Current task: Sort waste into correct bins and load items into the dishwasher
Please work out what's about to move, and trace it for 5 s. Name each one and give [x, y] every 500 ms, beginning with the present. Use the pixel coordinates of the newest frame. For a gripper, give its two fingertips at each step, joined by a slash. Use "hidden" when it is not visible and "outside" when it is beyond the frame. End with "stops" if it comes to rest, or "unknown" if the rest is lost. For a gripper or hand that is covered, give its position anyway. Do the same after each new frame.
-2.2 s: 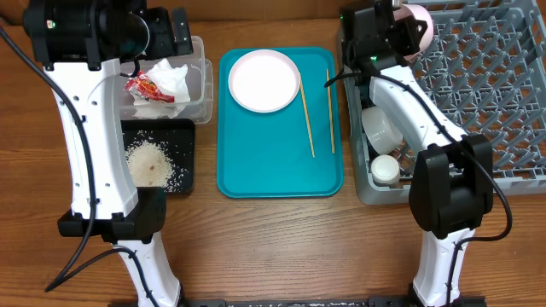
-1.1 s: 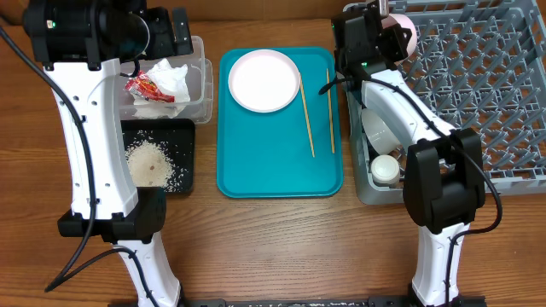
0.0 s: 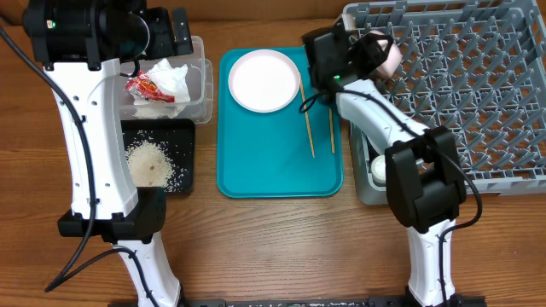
pink bowl: [383, 55] [376, 66] stops
pink plate: [264, 81] [264, 81] [264, 81] [264, 81] [264, 81] [264, 81] [264, 81] [261, 83] [260, 85] [289, 69] [382, 3]
robot's right gripper: [376, 52]/[391, 40] [357, 56]/[382, 34] [289, 69]/[329, 51] [265, 82]/[303, 74] [277, 69]/[313, 75] [281, 79]/[304, 89] [284, 92]/[300, 101] [286, 97]/[295, 102] [290, 102]/[290, 102] [325, 73]/[325, 73] outside

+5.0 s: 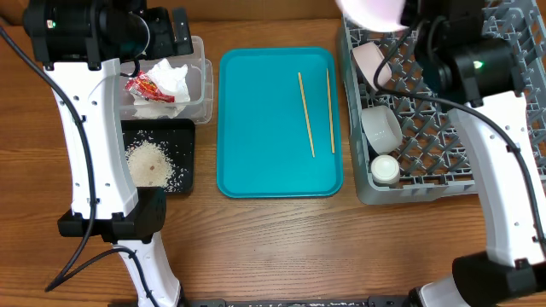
pink plate: [375, 2] [440, 31] [429, 56] [424, 61] [424, 61] [424, 61] [424, 61] [424, 61] [424, 61] hidden [424, 61]
wooden chopstick: [306, 114] [306, 114] [306, 114] [306, 114] [306, 114] [306, 114] [306, 114] [306, 118] [304, 107] [383, 61] [434, 109]
robot's right gripper: outside [480, 25]/[480, 25] [445, 51]/[461, 48] [405, 37]/[456, 35] [298, 58]/[333, 55] [297, 115]/[317, 110] [304, 126]/[317, 122] [311, 134]/[311, 134] [311, 129]/[311, 129] [411, 97]/[411, 97] [439, 133]/[439, 133]

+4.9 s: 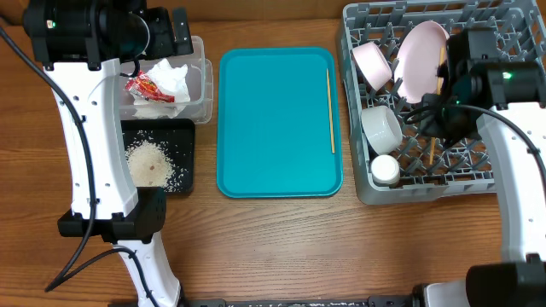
wooden chopstick: [437, 105] [425, 127] [423, 138] [421, 145] stops
wooden chopstick: [330, 111] [330, 111] [330, 111] [330, 111] [330, 111] [330, 111] [330, 111] [328, 111] [321, 113] [315, 114] [369, 44]
robot's right gripper: [439, 127]/[439, 127] [431, 145]/[432, 145] [394, 136]/[437, 134] [310, 77]/[338, 66] [301, 125]/[328, 115] [315, 126]/[340, 118] [314, 128]/[336, 120] [310, 132]/[332, 125] [311, 138]/[319, 136] [318, 141]/[318, 141] [390, 78]/[391, 78]

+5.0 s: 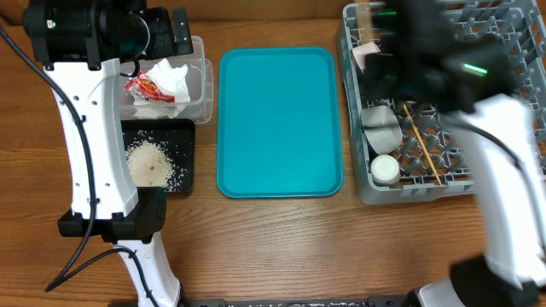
wooden chopstick: [369, 44] [417, 83] [410, 126] [408, 137] stops
robot's right gripper: [390, 78]/[391, 78] [428, 134]/[428, 134] [420, 145]/[452, 139] [408, 103]/[460, 97] [392, 105]/[439, 96] [422, 82]/[480, 69] [404, 148]/[457, 134] [390, 173]/[438, 157] [381, 181]/[424, 167] stops

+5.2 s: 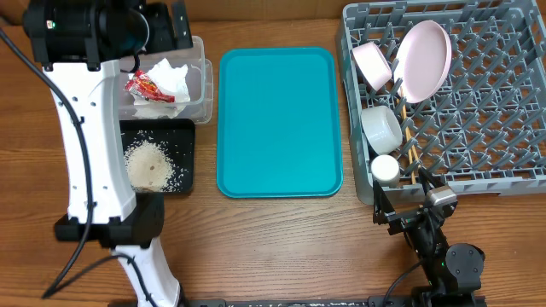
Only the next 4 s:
robot's left gripper: [136, 36]/[188, 25] [137, 51]/[191, 54] [151, 149]/[201, 157] [149, 171]/[198, 176] [156, 178]/[203, 183] stops

